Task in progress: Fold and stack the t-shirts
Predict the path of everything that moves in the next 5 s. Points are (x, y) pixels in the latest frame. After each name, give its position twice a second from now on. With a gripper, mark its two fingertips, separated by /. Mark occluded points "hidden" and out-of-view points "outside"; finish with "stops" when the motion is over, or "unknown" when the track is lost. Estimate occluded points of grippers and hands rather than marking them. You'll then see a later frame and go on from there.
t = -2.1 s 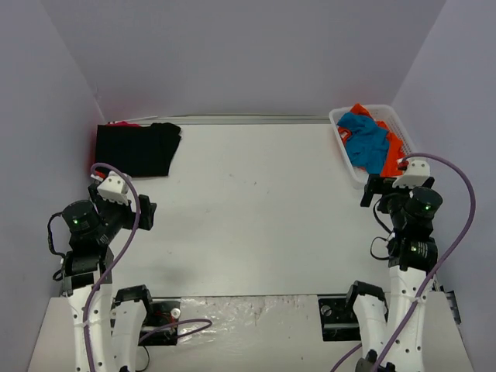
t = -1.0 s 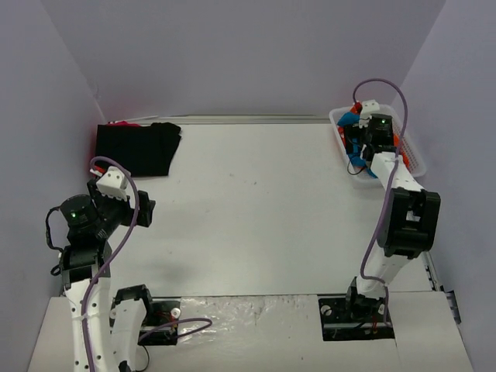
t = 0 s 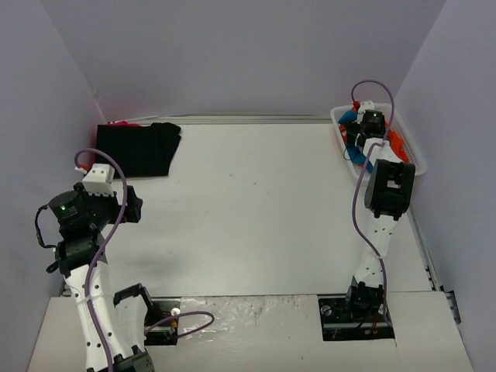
teal t-shirt: (364, 139) (366, 140) (366, 143) (365, 142) (362, 139) (353, 135) (335, 131) (302, 153) (267, 187) (249, 211) (249, 211)
robot's left gripper: (111, 200)/(140, 201) (111, 200)/(140, 201) (112, 199)/(141, 201) (113, 199)/(142, 201) (114, 199)/(143, 201) (115, 199)/(143, 201) (115, 199)/(144, 201) (115, 199)/(144, 201) (115, 199)/(144, 201) (118, 198)/(146, 201) (141, 196)/(165, 202)
robot's right gripper: (357, 140)/(376, 137) (365, 140)/(365, 140) (370, 137)/(371, 137) (356, 145)/(356, 145) (350, 122)/(350, 122) (351, 87)/(351, 87) (325, 75)/(326, 75) (305, 92)/(306, 92) (247, 160)/(259, 139) (262, 196)/(273, 176) (267, 211)/(277, 194)

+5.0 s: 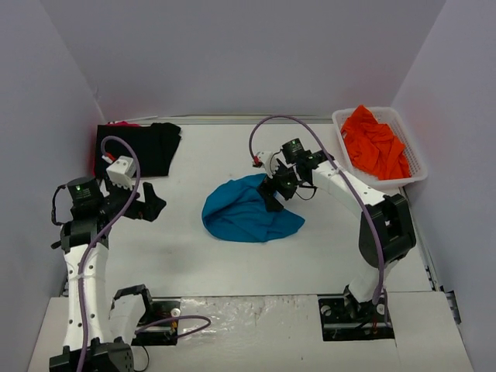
teal t-shirt: (249, 211) (249, 211) (249, 211) (249, 210) (251, 210) (260, 209) (267, 208) (268, 208) (268, 208) (260, 196) (244, 177)
robot's left gripper: (140, 196)/(164, 202) (140, 195)/(164, 201) (140, 197)/(164, 203) (140, 197)/(164, 203) (141, 198)/(165, 204) (173, 197)/(192, 207) (222, 210)/(236, 224) (214, 207)/(230, 220) (229, 219)/(231, 221) (216, 188)/(216, 188) (193, 146)/(193, 146)
robot's right gripper: (267, 211)/(277, 193) (262, 208)/(270, 194) (269, 201)/(276, 191) (269, 205)/(275, 197) (271, 197)/(271, 197) (302, 177)/(302, 177) (306, 183)/(306, 183) (306, 185)/(306, 185) (306, 188)/(306, 188) (311, 180)/(311, 180) (328, 136)/(328, 136)

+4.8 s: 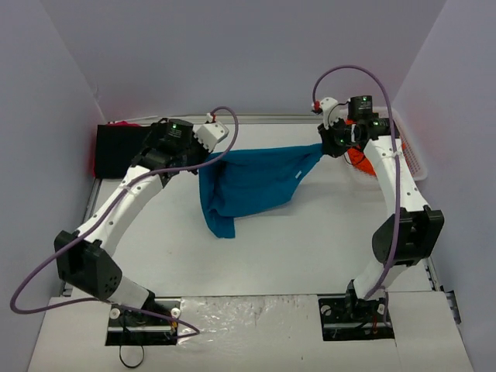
teal t-shirt: (251, 181) (235, 173) (246, 197) (252, 210) (252, 210) (252, 210) (252, 210) (252, 210) (248, 205) (228, 176) (247, 165)
robot's left gripper: (201, 160)/(201, 160) (192, 168)/(193, 170) (200, 245)/(199, 258) (194, 196)/(202, 207) (197, 165)/(205, 173) (203, 174)/(210, 180) (204, 175)/(210, 181) (207, 176)/(209, 177) (206, 177)/(206, 177) (172, 131)/(172, 131) (137, 141)/(137, 141)
robot's right gripper: (323, 151)/(323, 151) (327, 152)/(327, 152) (327, 176)/(327, 176) (321, 180)/(321, 180) (316, 186)/(316, 186) (315, 189)/(315, 189) (312, 193)/(312, 193) (311, 195)/(311, 195) (311, 197)/(311, 197) (324, 156)/(324, 156) (346, 170)/(346, 170)

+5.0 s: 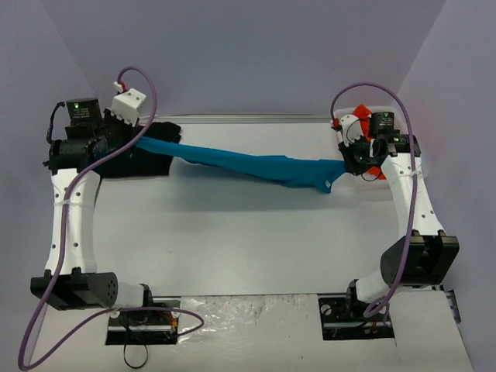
teal t-shirt: (248, 165) (239, 199) (236, 201) stops
robot's left gripper: (137, 141)/(137, 141) (153, 191)/(153, 191) (157, 197)/(157, 197) (159, 195)/(159, 195) (160, 197)/(160, 197) (162, 198)/(162, 198) (163, 198)/(163, 198) (163, 199)/(163, 199) (165, 200)/(165, 200) stops
robot's right gripper: (346, 170)/(346, 170) (337, 203)/(345, 196) (302, 203)/(305, 198) (293, 214)/(296, 210) (293, 216)/(296, 213) (285, 195)/(289, 191) (278, 204)/(281, 201) (279, 204)/(282, 201) (291, 205)/(294, 200) (296, 215)/(300, 210) (297, 215)/(297, 215)

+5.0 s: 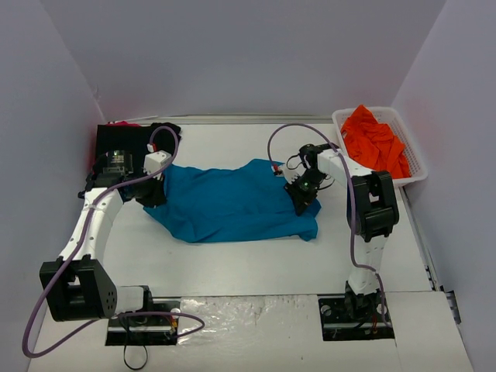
teal t-shirt: (235, 202) (237, 194) (251, 144) (258, 165) (253, 186) (252, 164) (252, 130) (251, 171) (249, 189) (247, 198) (247, 198)
robot's left gripper: (166, 202)/(166, 202) (164, 192)/(164, 192) (145, 123)/(145, 123) (130, 164)/(130, 164) (123, 128)/(123, 128) (144, 116)/(144, 116) (129, 149)/(129, 149) (118, 146)/(118, 146) (146, 127)/(155, 130) (159, 140)/(179, 151) (152, 173)/(173, 186)
robot's right gripper: (297, 215)/(297, 215) (300, 194)/(300, 194) (341, 113)/(341, 113) (363, 132)/(363, 132) (361, 114)/(361, 114) (348, 96)/(348, 96) (369, 119)/(369, 119) (381, 122)/(381, 122) (340, 124)/(357, 117) (327, 153)/(347, 145) (303, 158)/(303, 158)

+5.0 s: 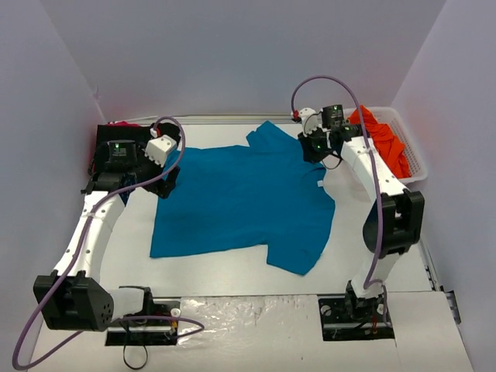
teal t-shirt: (247, 198) (247, 198) (251, 196) (270, 184) stops
robot's left gripper: (153, 172)/(173, 186) (145, 173)/(167, 186) (141, 175)/(163, 187) (142, 176)/(164, 188) (145, 174)/(166, 187) (169, 211)/(179, 233) (166, 223)/(175, 245) (171, 216)/(180, 237) (177, 231)/(177, 231) (178, 220)/(178, 220) (176, 201)/(176, 201)
robot's right gripper: (304, 159)/(304, 159) (285, 159)/(285, 159) (285, 153)/(285, 153) (307, 146)/(307, 146) (283, 144)/(295, 135) (315, 178)/(331, 168) (326, 195)/(343, 186) (330, 194)/(348, 186) (330, 195)/(347, 187) (328, 222)/(339, 208) (322, 257)/(323, 246)

